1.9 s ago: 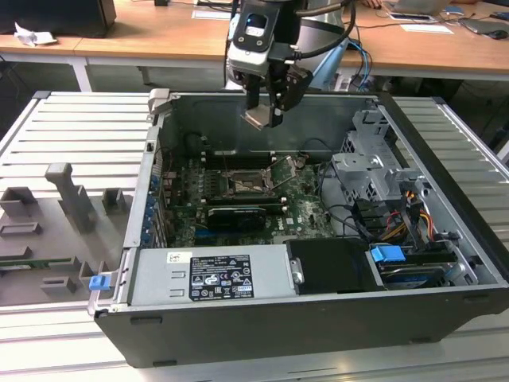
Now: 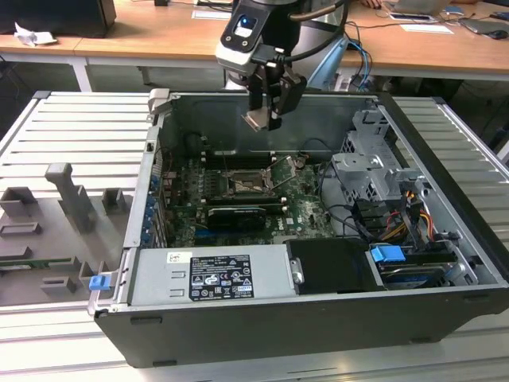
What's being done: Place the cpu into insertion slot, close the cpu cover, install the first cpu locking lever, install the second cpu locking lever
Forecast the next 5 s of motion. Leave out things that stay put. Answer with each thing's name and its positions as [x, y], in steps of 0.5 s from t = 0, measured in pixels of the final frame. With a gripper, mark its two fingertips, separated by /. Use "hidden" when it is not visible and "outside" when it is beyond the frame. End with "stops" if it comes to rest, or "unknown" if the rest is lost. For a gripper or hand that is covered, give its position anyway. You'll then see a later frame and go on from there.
square silver CPU: [260, 119] [260, 119] [259, 120] [258, 122] [257, 122] [256, 123] [256, 124] [255, 125] stops
gripper: [273, 131]/[257, 115] [272, 131]/[257, 115] [271, 133]/[257, 116] [269, 134]/[255, 118] [269, 135]/[255, 119] [268, 136]/[254, 119] [267, 137]/[253, 120] [266, 137]/[253, 121] stops

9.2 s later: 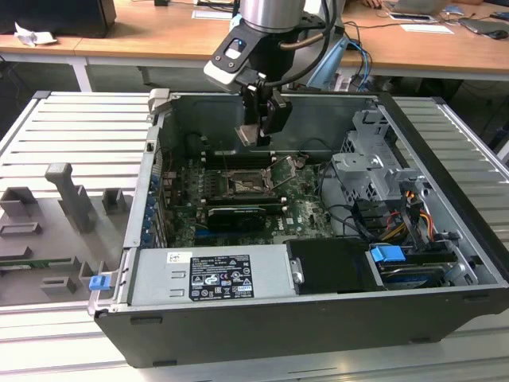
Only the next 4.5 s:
square silver CPU: [251, 135] [251, 135] [251, 135] [251, 135] [251, 135] [251, 136] [251, 137] [251, 140] [251, 144] [251, 146]
gripper: [262, 148]/[251, 130] [262, 148]/[251, 130] [262, 148]/[251, 130] [262, 148]/[252, 131] [262, 148]/[252, 131] [262, 149]/[252, 131] [261, 150]/[252, 132] [261, 153]/[252, 135] [260, 157]/[253, 139] [259, 160]/[253, 142]

